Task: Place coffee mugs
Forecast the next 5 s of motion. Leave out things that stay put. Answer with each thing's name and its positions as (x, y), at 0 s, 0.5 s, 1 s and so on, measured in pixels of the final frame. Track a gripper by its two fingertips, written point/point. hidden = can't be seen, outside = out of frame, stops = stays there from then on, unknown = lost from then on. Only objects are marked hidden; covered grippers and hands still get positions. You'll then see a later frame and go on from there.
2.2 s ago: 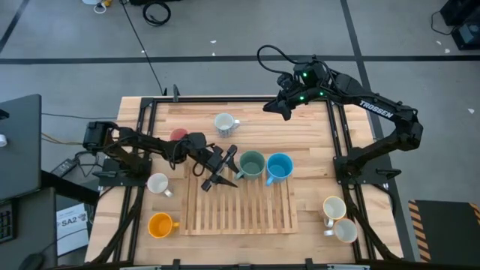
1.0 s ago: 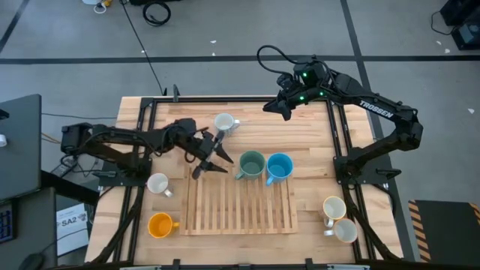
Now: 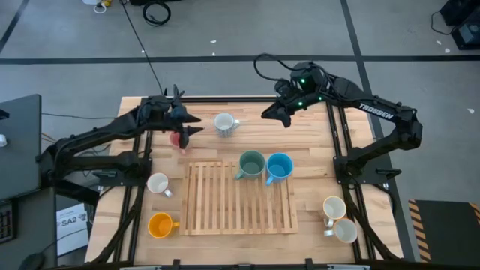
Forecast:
pink mug: (181, 140) (181, 140) (181, 140) (181, 140) (181, 140) (181, 141) (183, 141) (185, 122) (191, 132) (197, 150) (205, 160)
robot's left gripper: (202, 122)/(203, 129) (181, 126)/(185, 132) (172, 122)/(177, 127) (174, 127)/(180, 132) (175, 131)/(180, 136) (177, 133)/(179, 135) (178, 133)/(178, 134) (178, 112)/(179, 112) (186, 101)/(186, 101) (200, 135)/(200, 136) (215, 159)/(215, 160)
robot's right gripper: (261, 117)/(262, 115) (260, 127)/(260, 124) (260, 132)/(260, 130) stops

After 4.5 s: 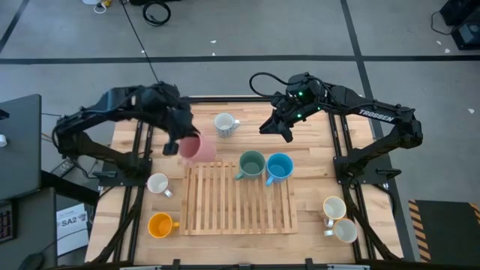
pink mug: (197, 150) (205, 160) (213, 171) (218, 174) (220, 173) (221, 173) (222, 172) stops
robot's left gripper: (200, 135)/(200, 136) (215, 159)/(215, 160) (221, 161)/(221, 161) (225, 159)/(224, 160) (226, 160)/(225, 162) (226, 160)/(225, 162) (227, 158)/(224, 164) (227, 157)/(224, 165) (227, 157)/(224, 165) (227, 157)/(224, 165) (229, 153)/(225, 164)

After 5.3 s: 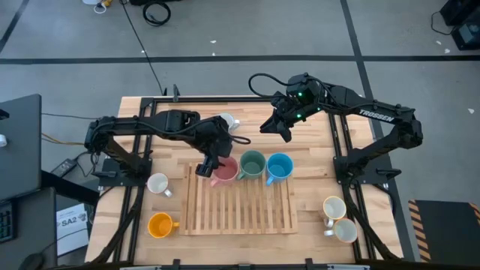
robot's left gripper: (229, 152)/(225, 165) (229, 152)/(225, 164) (224, 147)/(220, 160) (189, 142)/(187, 155) (156, 145)/(160, 153) (156, 168)/(162, 176) (146, 205)/(155, 214) (135, 216)/(146, 222) (144, 221)/(154, 226) (148, 223)/(158, 228) (148, 223)/(157, 228)

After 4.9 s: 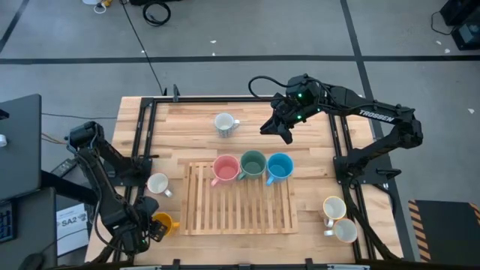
yellow mug: (162, 225) (162, 225) (160, 228) (154, 236) (160, 233) (171, 208) (184, 178) (191, 168) (194, 171) stops
robot's left gripper: (148, 223)/(157, 228) (149, 223)/(157, 227) (151, 226)/(152, 226) (148, 230)/(148, 230) (154, 228)/(155, 228) (175, 190)/(175, 191) (188, 159)/(187, 160) (198, 154)/(197, 154) (201, 157)/(200, 158) (203, 158)/(203, 159) (205, 157)/(203, 160)

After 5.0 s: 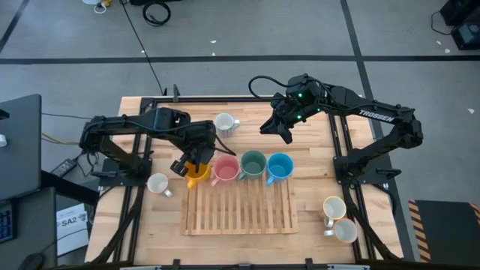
robot's left gripper: (205, 157)/(203, 160) (208, 156)/(204, 161) (213, 155)/(209, 161) (215, 154)/(211, 161) (212, 151)/(208, 158) (189, 144)/(187, 152) (166, 149)/(167, 156) (156, 158)/(158, 164) (149, 166)/(151, 172) (152, 170)/(154, 175) (152, 170)/(156, 175)

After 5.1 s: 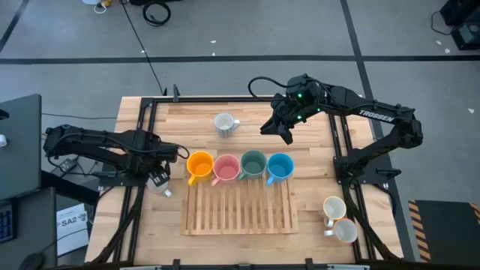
white mug with gray pattern: (159, 184) (159, 184) (160, 184) (166, 184) (165, 184) (163, 184) (162, 189) (170, 203) (185, 209) (191, 207) (191, 206)
robot's left gripper: (154, 170)/(158, 175) (159, 173)/(162, 178) (159, 174)/(161, 177) (160, 176)/(160, 176) (158, 176)/(158, 176) (155, 174)/(155, 174) (154, 178)/(154, 178) (163, 190)/(163, 190) (183, 197)/(183, 197) (186, 191)/(186, 191) (186, 191)/(186, 192)

